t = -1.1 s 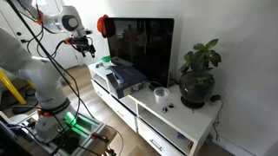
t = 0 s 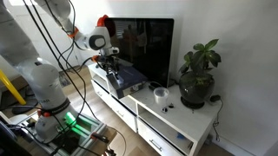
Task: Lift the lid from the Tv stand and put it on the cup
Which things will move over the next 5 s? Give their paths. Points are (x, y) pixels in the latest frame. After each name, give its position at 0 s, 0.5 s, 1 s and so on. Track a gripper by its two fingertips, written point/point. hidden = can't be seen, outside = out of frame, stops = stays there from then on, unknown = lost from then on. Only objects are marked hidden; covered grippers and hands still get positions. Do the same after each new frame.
round white plastic lid: (146, 98) (146, 98) (146, 98) (146, 98) (146, 98) (146, 98) (146, 98) (146, 96) (146, 91) (151, 89) (155, 89)
gripper: (117, 75)/(109, 74) (123, 80)/(115, 79) (128, 85)/(120, 84) (138, 94)/(129, 92) (144, 98)/(134, 97) (143, 101)/(136, 100) (142, 100)/(140, 100) (141, 98)/(141, 98) (141, 90)/(140, 90) (144, 84)/(143, 84) (149, 84)/(149, 84)

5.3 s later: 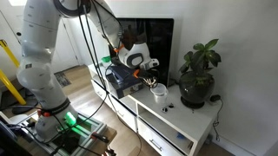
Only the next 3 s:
gripper: (153, 86)/(153, 86) (156, 88)/(155, 88) (156, 88)/(156, 88) (156, 88)/(155, 88) (158, 89)/(153, 87) (160, 85)/(152, 82) (160, 80)/(152, 77)

